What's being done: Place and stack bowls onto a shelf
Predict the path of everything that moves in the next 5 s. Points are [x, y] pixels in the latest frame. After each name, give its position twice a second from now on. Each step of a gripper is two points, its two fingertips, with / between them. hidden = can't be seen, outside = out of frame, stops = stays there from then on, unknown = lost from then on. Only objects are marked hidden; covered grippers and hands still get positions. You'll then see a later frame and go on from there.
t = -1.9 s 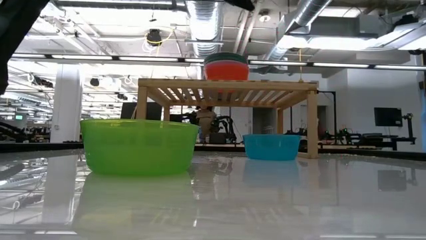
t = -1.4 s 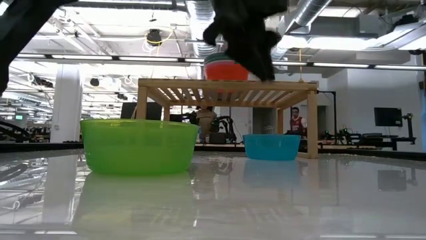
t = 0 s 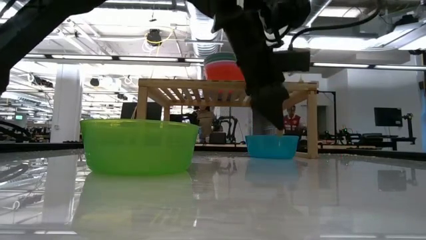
blue bowl: [272, 147] [272, 147] [272, 147] [272, 147] [272, 147] [269, 145] [260, 141] [246, 143] [248, 147] [247, 145] [250, 125]
green bowl: [139, 147] [139, 147] [139, 147] [139, 147] [139, 147] [139, 147] [139, 147] [139, 147] [136, 147] [135, 147] [129, 146]
robot's left gripper: [279, 122]/[281, 128] [279, 129]/[280, 135] outside outside outside outside outside outside [205, 32]/[174, 26] [266, 91]/[246, 87] [248, 142]/[235, 147]
robot's right gripper: outside outside outside [268, 63]/[268, 63] [259, 128]/[259, 128] [263, 141]/[263, 141] [258, 134]/[258, 134] outside outside outside outside

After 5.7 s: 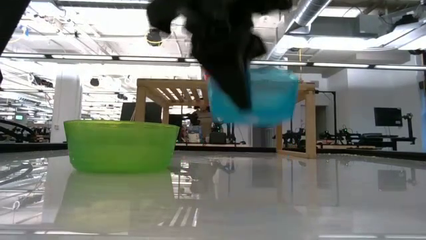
blue bowl: [254, 97] [234, 68] [219, 47] [221, 53] [225, 53] [225, 56] [225, 57] [225, 57] [225, 65] stops
robot's left gripper: [247, 109]/[247, 109] [240, 27]/[240, 27] [224, 47]/[224, 47] [226, 58]/[226, 58] [231, 56]/[231, 56] [232, 56]/[231, 54] [232, 51]/[231, 50] [230, 35]/[230, 35] [226, 54]/[226, 54] outside outside

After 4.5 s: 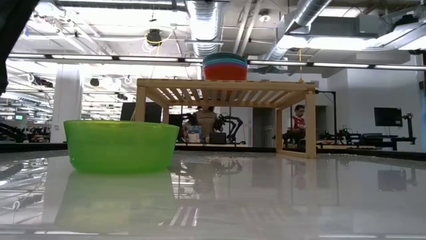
green bowl: [121, 146] [121, 146] [121, 146] [119, 146] [123, 123] [168, 38] [205, 20] [216, 42] [219, 54] [221, 57] [224, 63]
robot's left gripper: outside outside [105, 63]/[75, 38] [134, 136]/[128, 129] [115, 150]/[115, 149] [178, 49]/[178, 49] [194, 25]/[194, 25] [204, 54]/[204, 54] [206, 59]/[206, 59] [207, 61]/[207, 61] [213, 57]/[219, 53]

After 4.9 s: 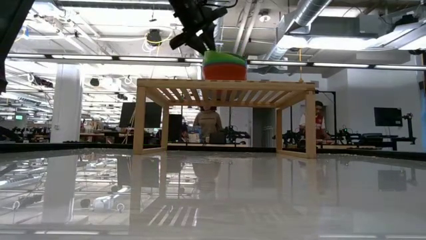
robot's left gripper: [211, 58]/[216, 56] [212, 42]/[219, 36] outside outside outside outside [130, 22]/[126, 15] [112, 25]/[109, 18] [117, 63]/[117, 58] [116, 69]/[115, 63] [116, 71]/[115, 66]
robot's right gripper: outside outside outside outside outside outside [383, 7]/[370, 21] outside/[364, 1] [357, 57]/[350, 64] [363, 23]/[352, 34] [354, 63]/[345, 72]

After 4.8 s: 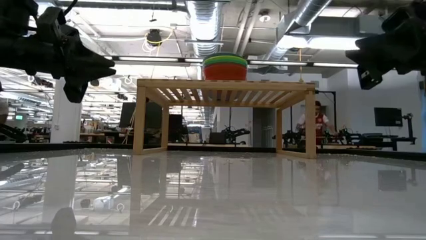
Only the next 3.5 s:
robot's right gripper: [355, 59]/[346, 68] [348, 67]/[340, 75] stops

